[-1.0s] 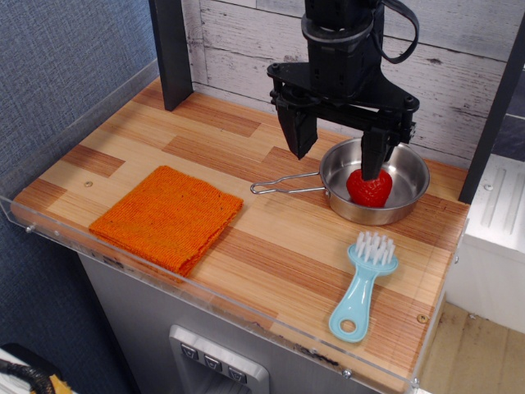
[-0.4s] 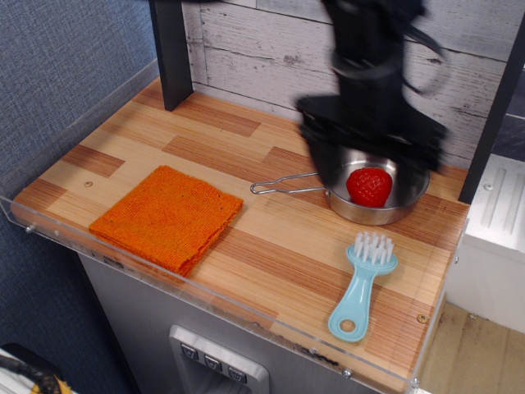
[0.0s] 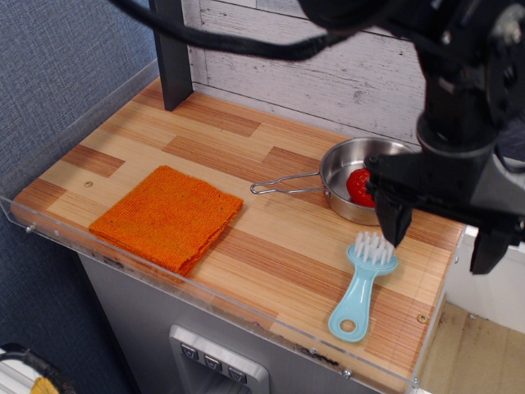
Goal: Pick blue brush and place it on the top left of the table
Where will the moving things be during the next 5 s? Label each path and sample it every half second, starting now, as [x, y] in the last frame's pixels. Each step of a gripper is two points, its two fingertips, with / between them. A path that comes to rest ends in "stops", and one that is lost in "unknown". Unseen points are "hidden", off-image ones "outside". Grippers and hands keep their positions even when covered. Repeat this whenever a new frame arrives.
blue brush: [363, 286] [363, 286] [363, 286] [363, 286] [363, 286] [365, 284] [370, 220] [291, 137] [239, 115] [210, 122] [207, 128]
black robot gripper: [395, 245]/[479, 273] [357, 250]/[437, 279] [340, 265]/[415, 292] [326, 283]/[394, 307] [331, 277]/[394, 299] [336, 275]/[392, 293] [345, 209]/[404, 227] [275, 132]/[324, 147] [226, 113]/[267, 126] [200, 119]/[237, 132] [196, 124]/[232, 136]

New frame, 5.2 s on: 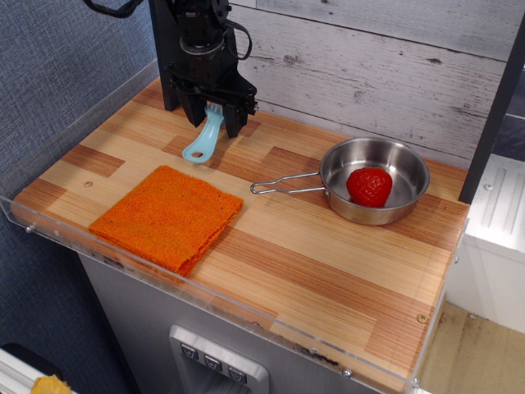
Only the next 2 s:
blue brush: [208, 130] [219, 133] stops
black robot gripper: [197, 126]/[232, 138] [191, 111]/[235, 124] [208, 48]/[262, 62] [230, 85]/[285, 100] [251, 122]/[308, 137]

